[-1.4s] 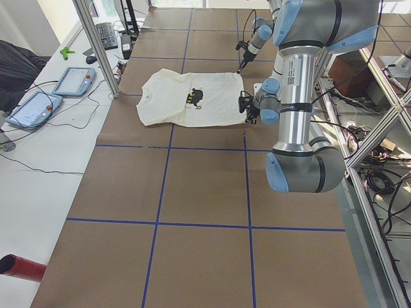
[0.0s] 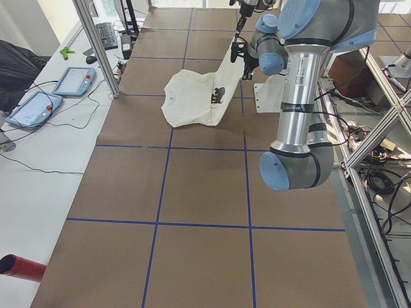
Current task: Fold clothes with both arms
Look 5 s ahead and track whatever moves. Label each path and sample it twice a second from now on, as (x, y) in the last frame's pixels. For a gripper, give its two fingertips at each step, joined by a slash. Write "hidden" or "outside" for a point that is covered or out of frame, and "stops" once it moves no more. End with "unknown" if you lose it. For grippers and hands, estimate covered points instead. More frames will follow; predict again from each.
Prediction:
cream T-shirt with print: (200, 95) (197, 96) (194, 98) (191, 99) stops
robot's left gripper: (238, 79)/(238, 79) (212, 83)/(212, 83) (189, 93)/(189, 92) (174, 108)/(174, 108) (168, 121)/(168, 121) (168, 123)/(168, 123) (168, 121)/(169, 119) (185, 119)/(189, 108) (205, 126)/(207, 114) (212, 126)/(213, 119) (214, 126)/(215, 119)
robot's right gripper: (231, 38)/(232, 38) (207, 42)/(208, 42) (187, 52)/(187, 52) (177, 59)/(177, 59) (171, 68)/(172, 67) (170, 66)/(170, 66) (171, 67)/(172, 66) (171, 67)/(174, 61) stops

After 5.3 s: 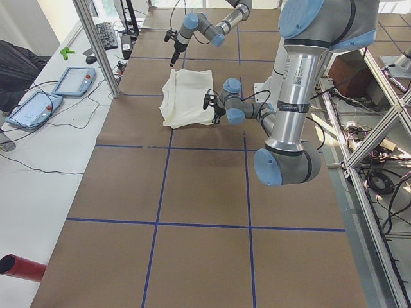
cream T-shirt with print: (189, 98) (182, 105) (175, 111) (168, 116) (163, 118) stops
robot's left gripper: (214, 122)/(214, 122) (204, 128)/(204, 127) (162, 137)/(162, 137) (126, 134)/(126, 134) (126, 137)/(130, 133) (129, 136)/(138, 125) (130, 137)/(139, 126) stops
robot's right gripper: (171, 67)/(175, 59) (172, 67)/(175, 59) (172, 67)/(175, 59) (172, 67)/(176, 59) (173, 73)/(177, 66) (166, 88)/(172, 83) (167, 97)/(171, 93) (169, 100)/(172, 96) (171, 100)/(173, 98) (172, 99)/(172, 99) (174, 96)/(174, 96)

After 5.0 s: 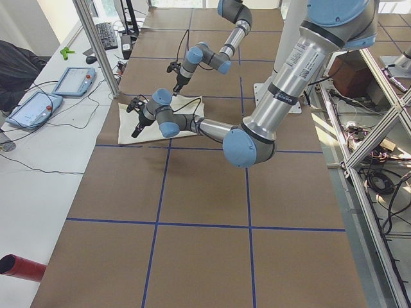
cream T-shirt with print: (161, 119) (170, 111) (179, 103) (183, 98) (183, 98) (183, 98) (183, 98) (183, 98) (184, 98) (185, 97) (187, 96)
robot's left gripper: (134, 136)/(141, 125) (136, 134)/(144, 123) (137, 133)/(145, 122) (138, 133)/(146, 122) (139, 133)/(147, 122) (145, 131)/(151, 120) stops
robot's right gripper: (175, 95)/(175, 95) (190, 86)/(190, 86) (198, 80)/(199, 80) (200, 81)/(202, 77) (217, 88)/(214, 79) (222, 87)/(217, 79) (221, 85)/(220, 83) (223, 87)/(222, 84) (223, 85)/(222, 85) (221, 83)/(221, 83) (224, 76)/(224, 76)

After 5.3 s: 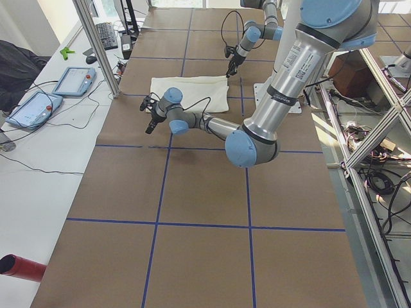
robot's left gripper: (147, 132)/(154, 121) (148, 132)/(155, 121) (155, 124)/(161, 111) (188, 112)/(189, 97) (216, 109)/(212, 94) (224, 113)/(219, 101) (226, 113)/(222, 102) (226, 112)/(221, 101) stops
robot's right gripper: (227, 77)/(227, 76) (225, 78)/(223, 71) (221, 75)/(221, 71) (216, 72)/(220, 70) (213, 69)/(218, 69) stops

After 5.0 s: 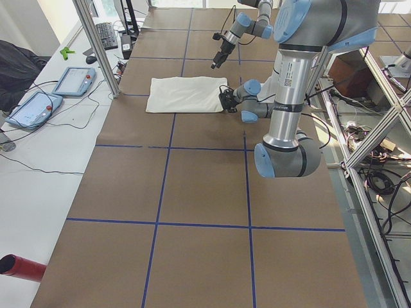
robot's right gripper: (212, 69)/(217, 68) (212, 70)/(217, 69) (217, 75)/(223, 73) (220, 81)/(226, 78) (220, 83)/(226, 80) (220, 84)/(225, 82) (218, 84)/(223, 82) stops

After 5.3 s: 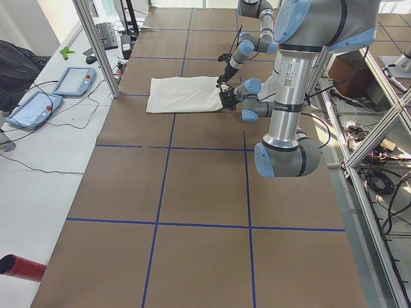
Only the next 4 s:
cream T-shirt with print: (186, 95) (186, 95) (186, 94) (188, 94) (198, 93) (204, 93) (201, 95) (198, 96) (196, 98)
robot's left gripper: (223, 104)/(223, 103) (223, 104)/(223, 104) (223, 104)/(223, 104) (224, 95)/(224, 95) (232, 79)/(231, 78) (232, 80)/(232, 80) (219, 81)/(218, 80) (207, 85)/(206, 85) (196, 90)/(196, 90)
robot's right gripper: (217, 87)/(223, 84) (216, 88)/(221, 85) (218, 86)/(218, 86) (218, 81)/(218, 81) (228, 68)/(228, 68) (227, 68)/(227, 67) (215, 67)/(216, 67) (206, 72)/(206, 72) (199, 76)/(199, 76)

